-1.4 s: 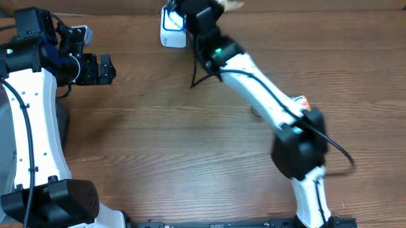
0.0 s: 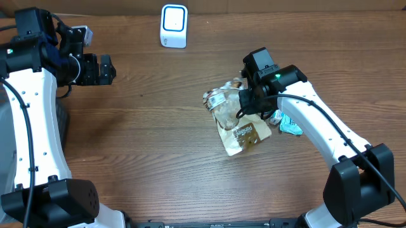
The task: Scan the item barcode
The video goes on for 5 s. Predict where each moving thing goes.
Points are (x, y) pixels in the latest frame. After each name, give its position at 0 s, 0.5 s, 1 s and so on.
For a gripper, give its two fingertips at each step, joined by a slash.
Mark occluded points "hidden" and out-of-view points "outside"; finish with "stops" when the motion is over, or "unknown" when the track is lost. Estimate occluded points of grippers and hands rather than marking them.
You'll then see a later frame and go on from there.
robot's left gripper: (82, 75)/(116, 72) (82, 75)/(116, 72) (82, 75)/(116, 72) (82, 75)/(116, 72) (82, 75)/(116, 72) (82, 75)/(116, 72) (82, 75)/(116, 72) (82, 75)/(116, 72) (82, 75)/(115, 72) (74, 77)/(114, 80) (92, 114)/(130, 119)
robot's right gripper: (247, 107)/(253, 106) (245, 86)/(280, 80) (263, 89)/(304, 83) (281, 42)/(324, 45) (306, 77)/(347, 76) (292, 118)/(326, 116) (286, 128)/(317, 125) stops

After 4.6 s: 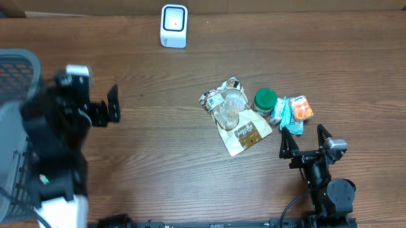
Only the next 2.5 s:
robot's left gripper: (75, 83)/(116, 87) (99, 119)/(136, 125) (107, 130)/(142, 136) stops

